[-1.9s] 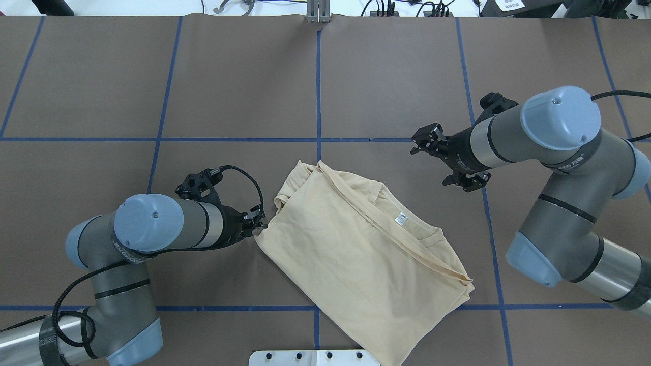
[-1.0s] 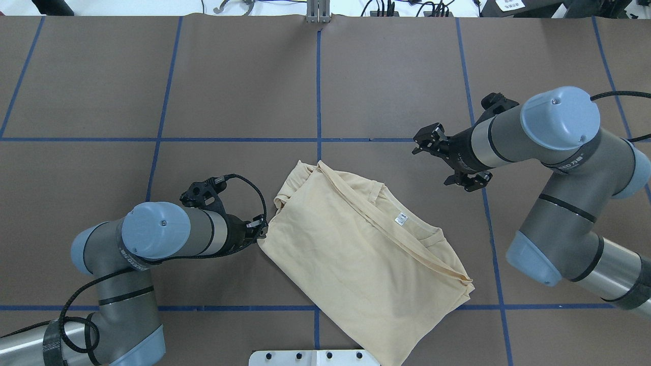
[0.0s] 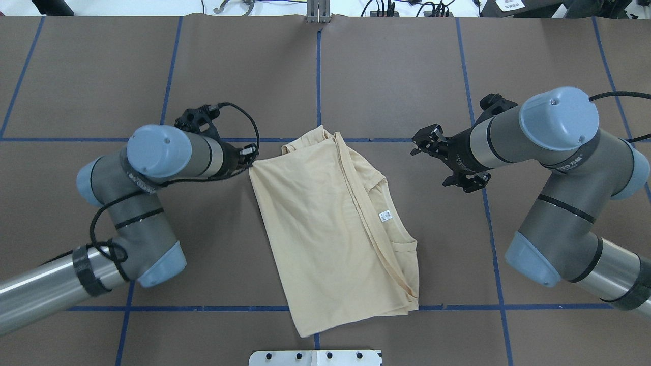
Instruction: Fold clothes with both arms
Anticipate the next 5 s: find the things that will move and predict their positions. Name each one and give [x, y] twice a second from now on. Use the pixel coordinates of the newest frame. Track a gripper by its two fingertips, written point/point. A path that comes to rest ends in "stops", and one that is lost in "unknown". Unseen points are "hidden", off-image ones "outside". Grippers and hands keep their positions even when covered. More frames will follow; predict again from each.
cream T-shirt: [332, 229] [304, 201] stops
robot's left gripper: [250, 166]/[251, 166] [249, 106]/[250, 105] [248, 90]/[258, 84] [245, 88]/[255, 81] [243, 88]/[253, 82] [243, 87]/[253, 81] [242, 88]/[252, 82] [241, 88]/[251, 82] [240, 111]/[250, 104] [236, 208]/[245, 199] [237, 268]/[248, 256]
robot's right gripper: [415, 153]/[444, 181] [403, 164]/[433, 192] [366, 199]/[394, 228] [336, 244]/[358, 278] [335, 262]/[357, 295] [338, 265]/[358, 295] [341, 270]/[353, 289] [344, 277]/[345, 279] [345, 273]/[347, 275] stops

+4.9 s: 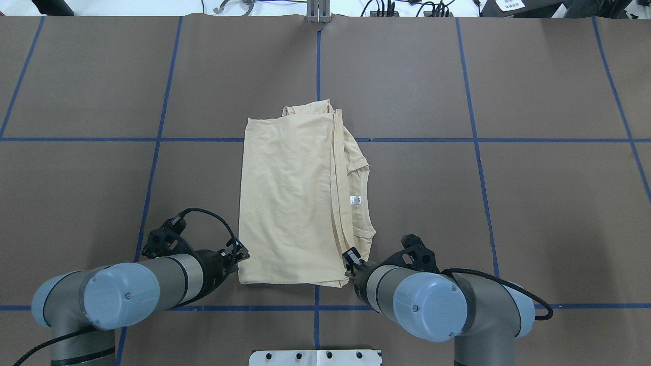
robot's left gripper: [237, 264]/[248, 252] [238, 283]/[249, 271] [238, 292]/[249, 281] [243, 291]/[248, 285] [251, 284]/[251, 284] [248, 279]/[252, 273] [242, 277]/[255, 257] [242, 280]/[255, 260] [242, 282]/[255, 262] [242, 286]/[255, 266] [242, 290]/[255, 269]

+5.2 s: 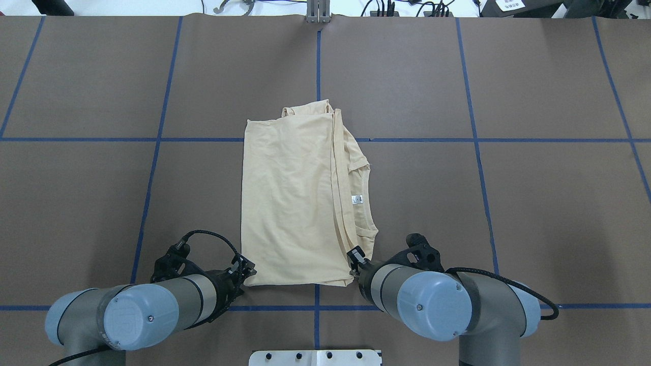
cream T-shirt: [304, 197] [304, 197] [304, 197] [306, 198] [312, 215] [309, 201] [310, 187] [309, 169] [306, 153] [306, 146] [306, 142]
robot's left gripper: [242, 289]/[254, 270] [246, 286]/[255, 273] [248, 284]/[254, 274] [253, 283]/[254, 282] [263, 298]/[264, 297] [256, 261]/[256, 261] [250, 176]/[251, 176] [248, 141]/[249, 140] [243, 127]/[244, 126] [250, 112]/[251, 112] [248, 107]/[249, 107]
robot's right gripper: [355, 271]/[356, 273] [354, 271]/[356, 273] [355, 270]/[356, 272] [356, 271]/[357, 273] [371, 290]/[372, 292] [372, 239]/[373, 241] [359, 169]/[360, 171] [349, 131]/[350, 132] [351, 121]/[352, 123] [352, 109]/[354, 111] [351, 106]/[353, 107]

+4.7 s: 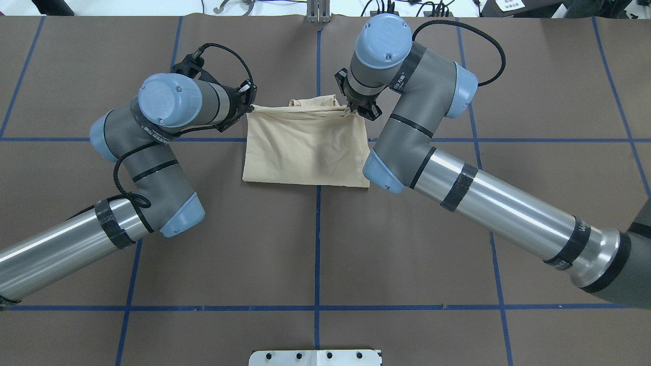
robot's left gripper: [251, 109]/[251, 108] [247, 107]/[248, 107] [234, 92]/[239, 87] [227, 88]/[233, 83] [166, 92]/[175, 90] [51, 69]/[61, 72] outside outside outside outside outside
robot's right gripper: [352, 107]/[353, 109] [350, 102]/[352, 105] [342, 70]/[360, 92] [360, 62]/[386, 89] [448, 63]/[482, 83] [539, 86]/[579, 92] [636, 111]/outside outside outside stops

